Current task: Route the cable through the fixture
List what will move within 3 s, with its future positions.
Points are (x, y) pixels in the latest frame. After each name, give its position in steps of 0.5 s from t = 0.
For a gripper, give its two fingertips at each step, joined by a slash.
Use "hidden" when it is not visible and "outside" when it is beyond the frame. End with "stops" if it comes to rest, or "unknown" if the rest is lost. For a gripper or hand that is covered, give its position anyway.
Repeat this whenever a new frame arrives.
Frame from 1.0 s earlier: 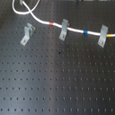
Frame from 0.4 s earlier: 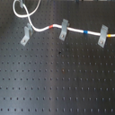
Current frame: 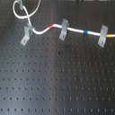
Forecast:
white cable with colored bands: (44, 31) (44, 33) (44, 34) (44, 35) (44, 35) (44, 37) (44, 37)
robot gripper: (22, 10)/(24, 8) (22, 10)/(24, 8) (22, 11)/(24, 9) (22, 14)/(24, 12) (20, 15)/(22, 14) (21, 22)/(23, 20) (21, 25)/(23, 23)

